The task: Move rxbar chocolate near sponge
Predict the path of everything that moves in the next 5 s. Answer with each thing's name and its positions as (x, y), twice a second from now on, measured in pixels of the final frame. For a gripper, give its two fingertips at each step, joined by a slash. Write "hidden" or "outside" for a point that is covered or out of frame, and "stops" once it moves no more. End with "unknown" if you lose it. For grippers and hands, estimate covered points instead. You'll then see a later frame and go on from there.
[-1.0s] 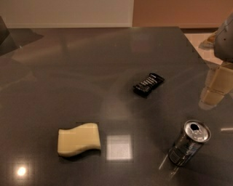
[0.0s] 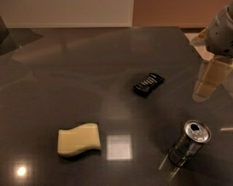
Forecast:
black rxbar chocolate bar: (149, 85) (149, 85) (149, 85) (149, 85) (149, 85) (149, 85) (149, 85) (149, 88) (149, 92) (142, 95) (133, 100)
robot gripper with beige fingers: (191, 43)/(198, 99) (172, 44)/(184, 93) (154, 48)/(170, 91) (146, 53)/(166, 91) (145, 58)/(167, 92) (143, 64)/(164, 94) (141, 72)/(159, 98) (143, 78)/(154, 92) (145, 85)/(148, 86) (138, 86)/(141, 88) (129, 91)/(132, 93)

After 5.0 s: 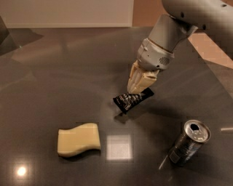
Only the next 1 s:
black rxbar chocolate bar: (133, 100) (125, 107) (121, 115)
robot gripper with beige fingers: (129, 91)/(132, 93) (121, 98)/(124, 100) (117, 105)/(121, 108)

